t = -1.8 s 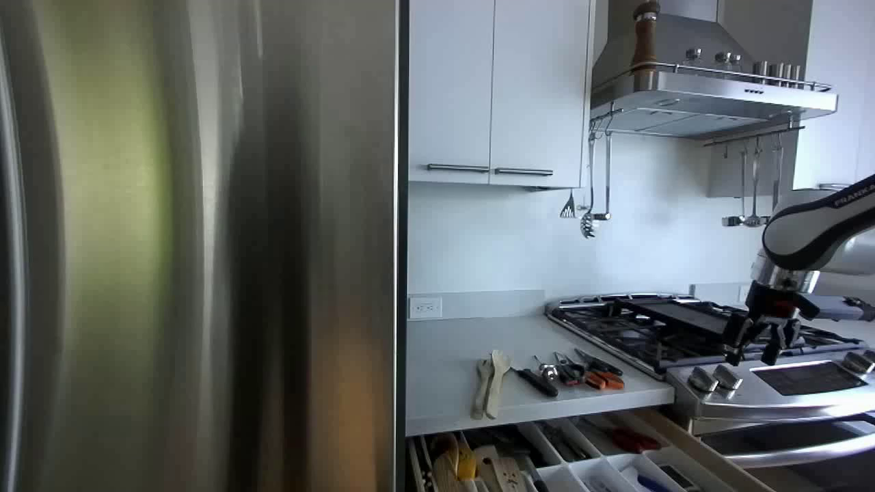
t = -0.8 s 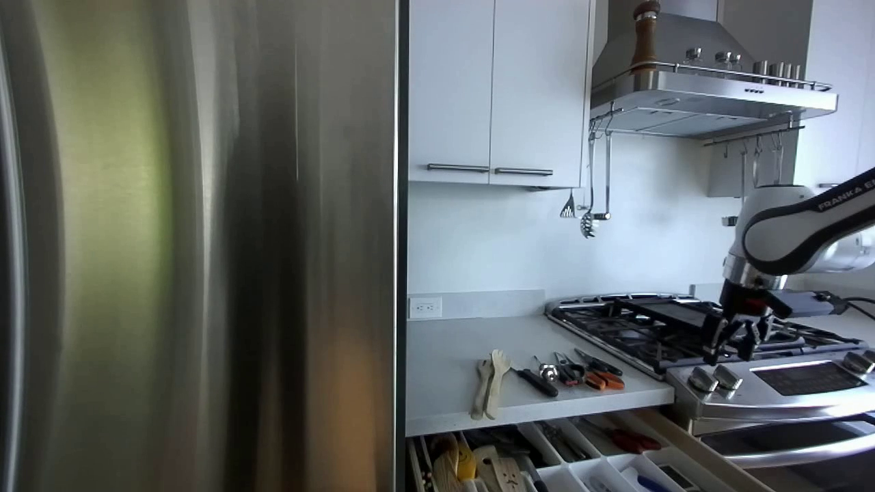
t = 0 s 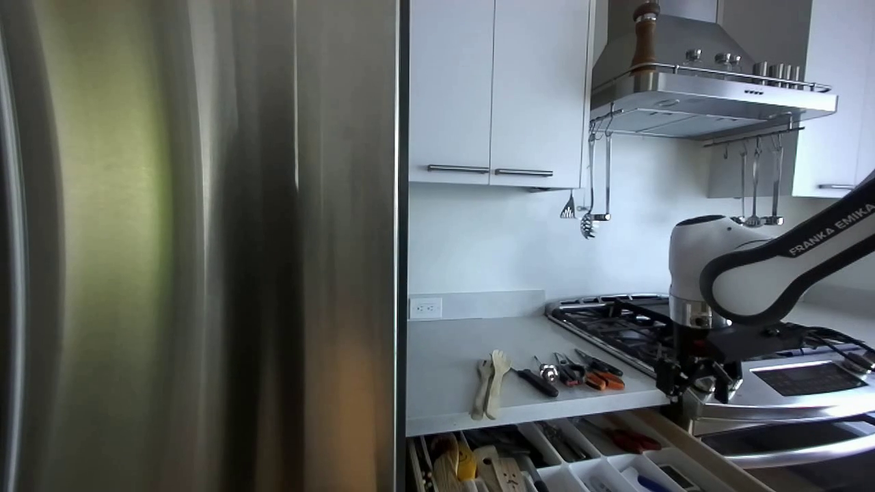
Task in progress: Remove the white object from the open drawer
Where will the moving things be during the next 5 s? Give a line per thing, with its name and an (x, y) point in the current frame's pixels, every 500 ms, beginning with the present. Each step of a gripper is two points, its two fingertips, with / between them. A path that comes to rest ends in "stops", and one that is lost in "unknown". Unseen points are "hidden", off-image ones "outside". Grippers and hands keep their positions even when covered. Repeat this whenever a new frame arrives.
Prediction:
gripper: (719, 400)/(679, 411) (718, 401)/(678, 412) (702, 431)/(665, 443) (685, 457)/(661, 462) (667, 476)/(647, 479) (650, 480)/(633, 481) (650, 482)/(635, 483) (647, 482)/(631, 483) (646, 485)/(632, 486) outside (658, 491)/outside

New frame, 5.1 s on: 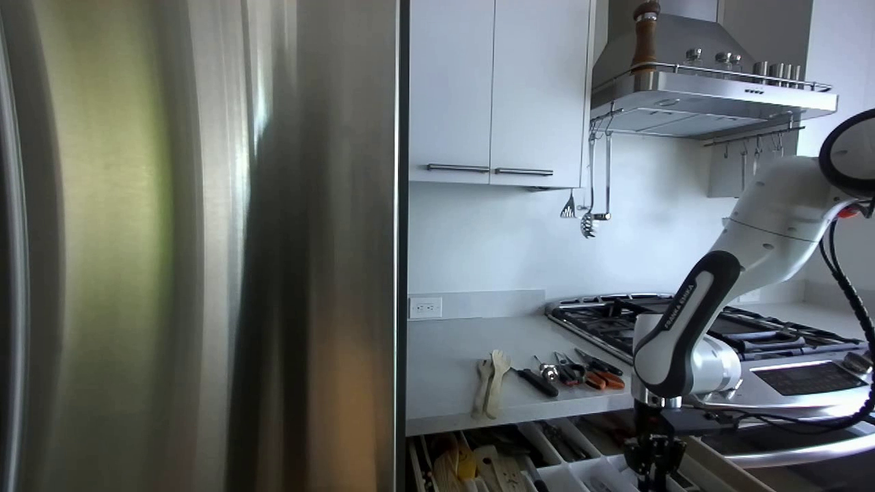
white and blue kitchen tool: (655, 488) (655, 488) (655, 488) (655, 488) (655, 488) (655, 488) (655, 488) (655, 488) (654, 486) (654, 481) (660, 459)
gripper: (659, 490)/outside (659, 489)/(644, 491) (657, 490)/(641, 491) (655, 489)/(633, 489) (655, 487)/(635, 486) (653, 487)/(634, 486) (652, 489)/(634, 488) (650, 491)/(633, 490) outside (647, 478)/(634, 478) (661, 465)/(649, 465)

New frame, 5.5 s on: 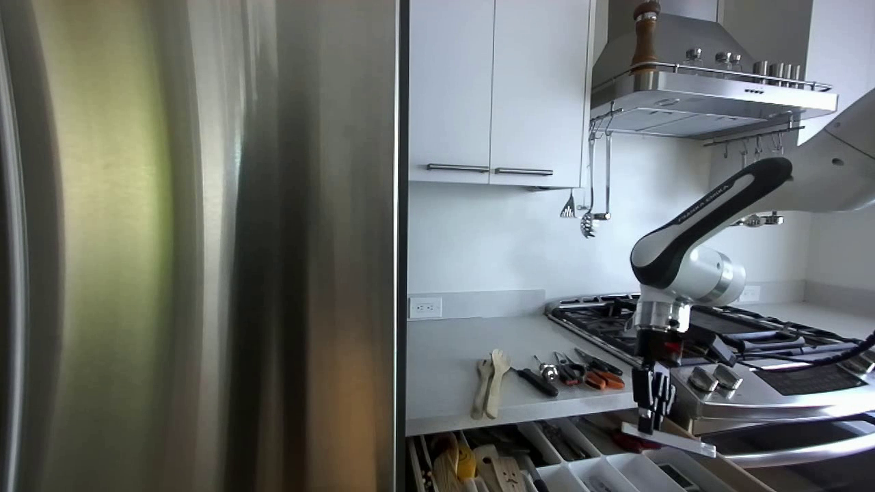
white and blue kitchen tool: (666, 439) (659, 421) (652, 415) (602, 358) (573, 337) (562, 332) (559, 326) (544, 331) (531, 341) (526, 345) (525, 347)
gripper: (654, 437)/(648, 435) (643, 419)/(643, 418) (638, 414)/(638, 413) (589, 354)/(590, 356) (561, 335)/(563, 340) (553, 332)/(555, 337) (551, 324)/(555, 329) (537, 331)/(542, 335) (524, 343)/(529, 348) (519, 347)/(523, 352) (517, 348)/(524, 355)

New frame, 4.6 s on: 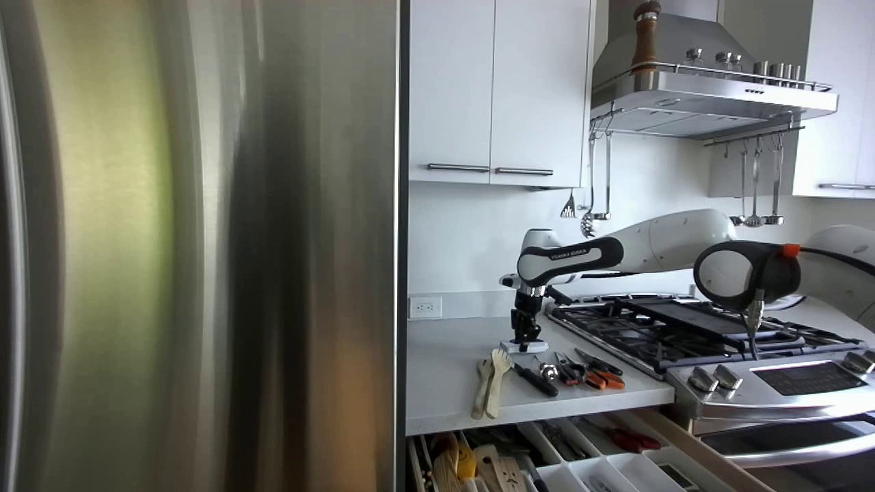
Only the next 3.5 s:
gripper: (518, 348)/(523, 352) (517, 346)/(525, 354) (523, 323)/(536, 334) (539, 314)/(541, 321) (549, 315)/(540, 321) (575, 324)/(562, 331) (616, 341)/(598, 351) (634, 346)/(617, 357)

